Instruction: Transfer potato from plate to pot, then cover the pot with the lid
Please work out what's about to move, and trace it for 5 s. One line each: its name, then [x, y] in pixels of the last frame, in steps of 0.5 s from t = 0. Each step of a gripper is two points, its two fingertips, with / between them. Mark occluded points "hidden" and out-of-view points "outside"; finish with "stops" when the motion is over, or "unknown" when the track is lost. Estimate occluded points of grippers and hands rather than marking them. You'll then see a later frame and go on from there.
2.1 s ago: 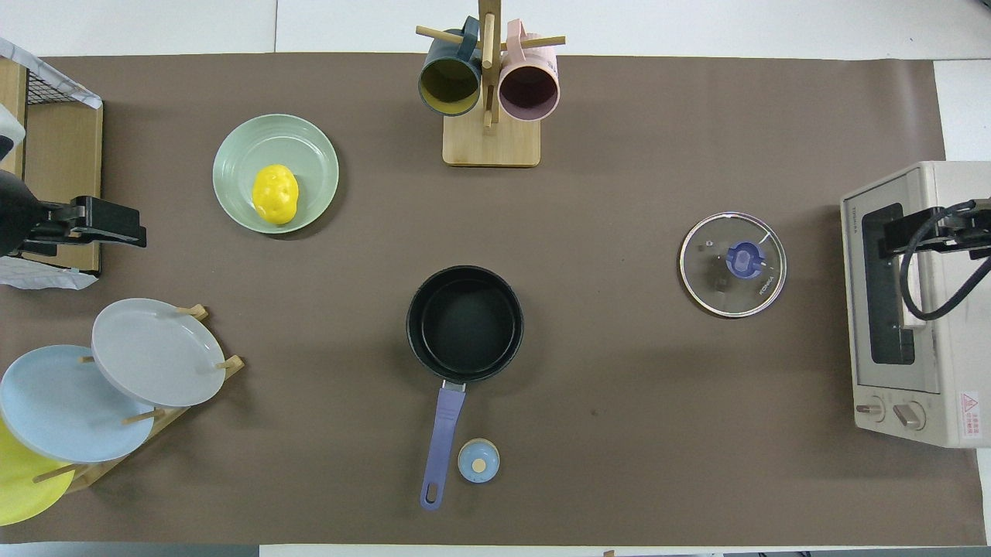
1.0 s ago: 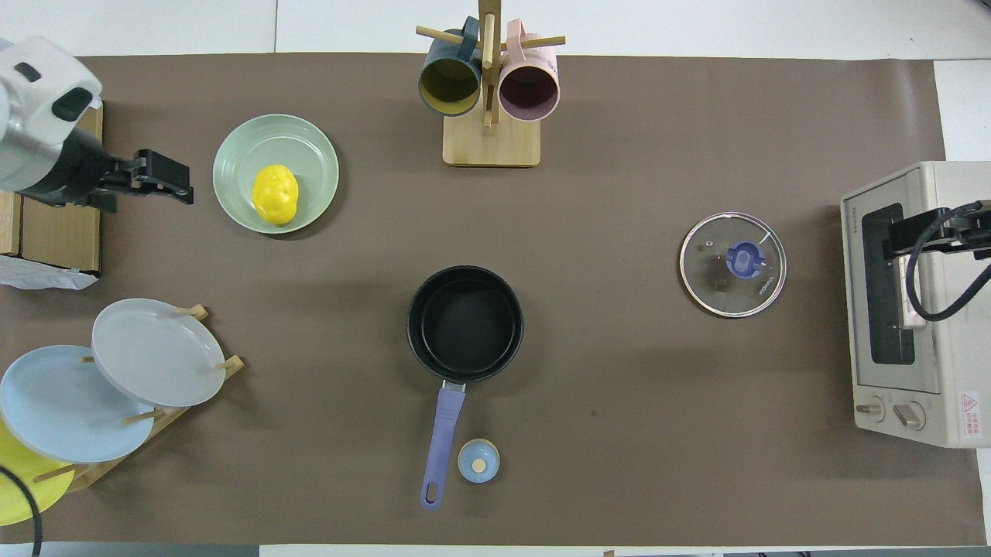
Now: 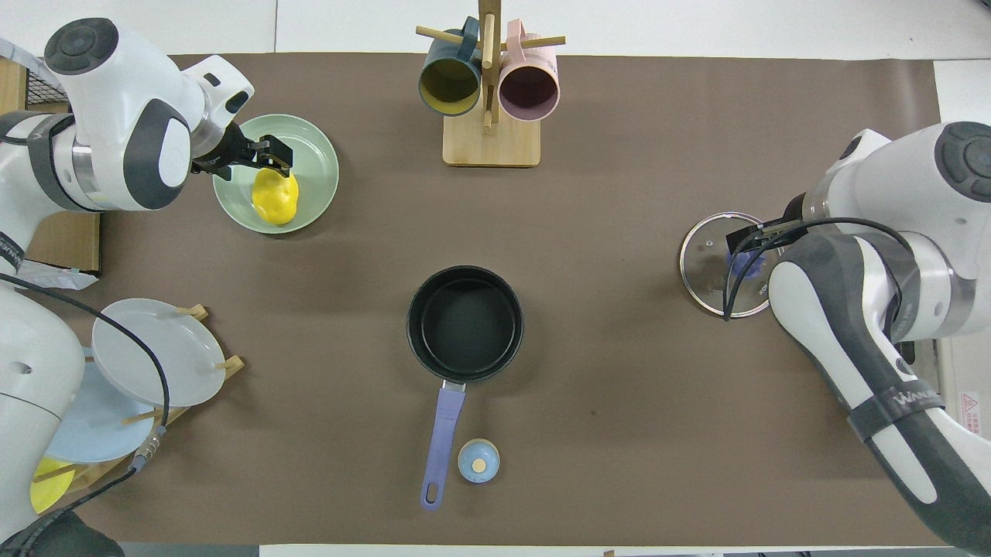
yellow potato: [276, 195] [273, 193] [280, 194] [368, 232] [458, 308] [469, 338] [474, 347] [469, 347] [463, 345] [463, 345] hidden
robot's left gripper: [281, 168]/[227, 171] [295, 178]/[243, 180] [282, 165]/[246, 169] [386, 208]/[343, 217] [474, 301]/[436, 307] [489, 327]/[453, 331] [486, 328]/[450, 332] [483, 329]/[448, 332] [477, 318]/[421, 323] [341, 240]/[267, 252] [160, 219]/[82, 228]
robot's right gripper: [795, 232]/[735, 244] [767, 248]/[712, 261] [763, 250]/[713, 265] [756, 252]/[719, 263] [759, 247]/[722, 259] [780, 219]/[735, 237] [771, 228]/[726, 244] [771, 228]/[726, 244] [770, 228]/[725, 244] [717, 234]/[669, 247] [509, 299]/[461, 307]

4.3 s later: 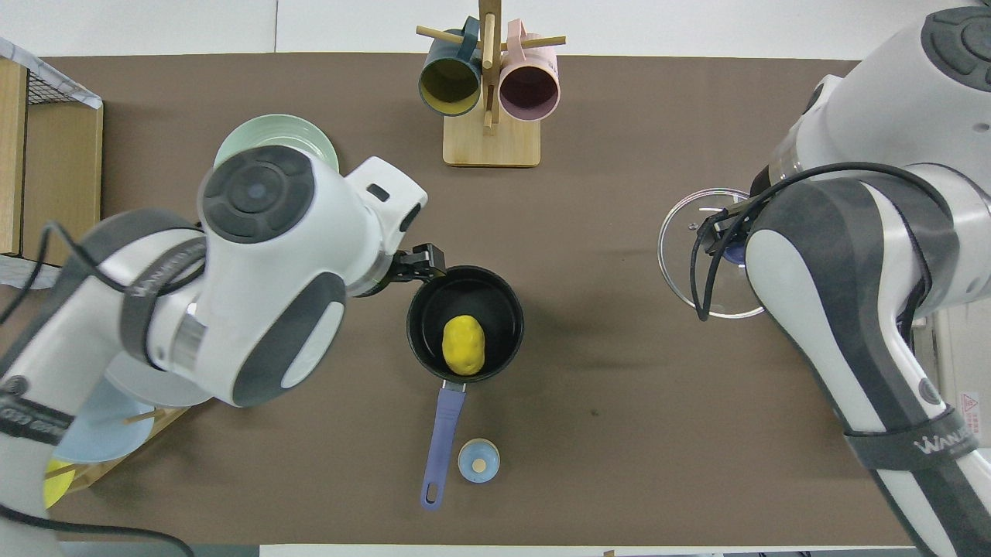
glass lid with blue knob: [723, 252] hidden hidden hidden [463, 323] stops
robot's left gripper: [420, 270]/[353, 280] [193, 220]/[116, 227] [139, 229]/[56, 237] [132, 240]/[48, 247] [100, 241]/[14, 244] [101, 247]/[15, 248] [112, 249]/[26, 249] stops
robot's right gripper: [756, 231]/[710, 245] [576, 266]/[527, 275] [485, 307]/[441, 316] [481, 308]/[437, 315] [481, 314]/[438, 321] [483, 317]/[441, 325] [480, 314]/[438, 321] [481, 314]/[439, 321] [493, 310]/[431, 319] [597, 249]/[522, 252] [810, 217]/[726, 228]

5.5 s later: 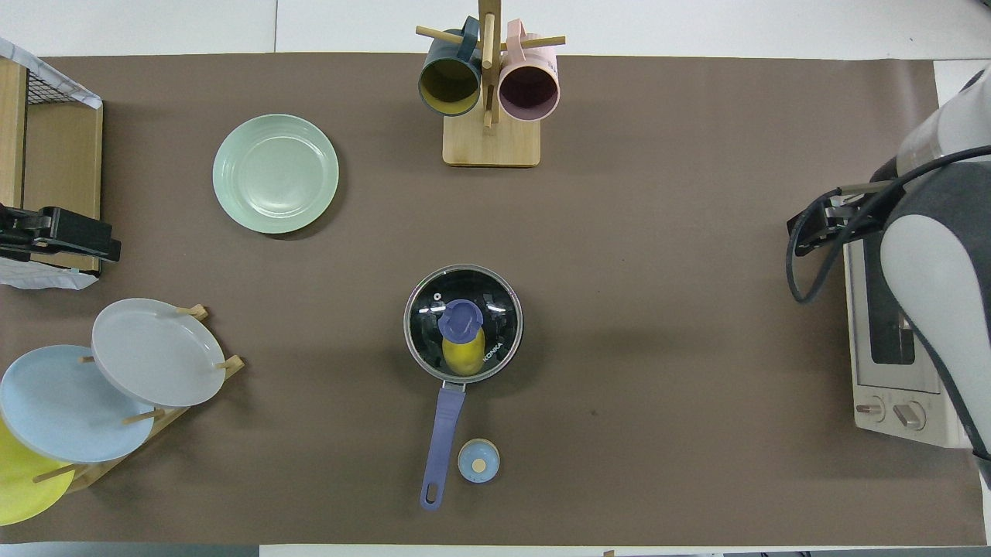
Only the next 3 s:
robot's right gripper: [880, 238]/[798, 245] [901, 233]/[819, 243] [920, 234]/[839, 245] [931, 235]/[850, 244] [931, 235]/[849, 244] [957, 246]/[872, 253] [956, 247]/[872, 253]

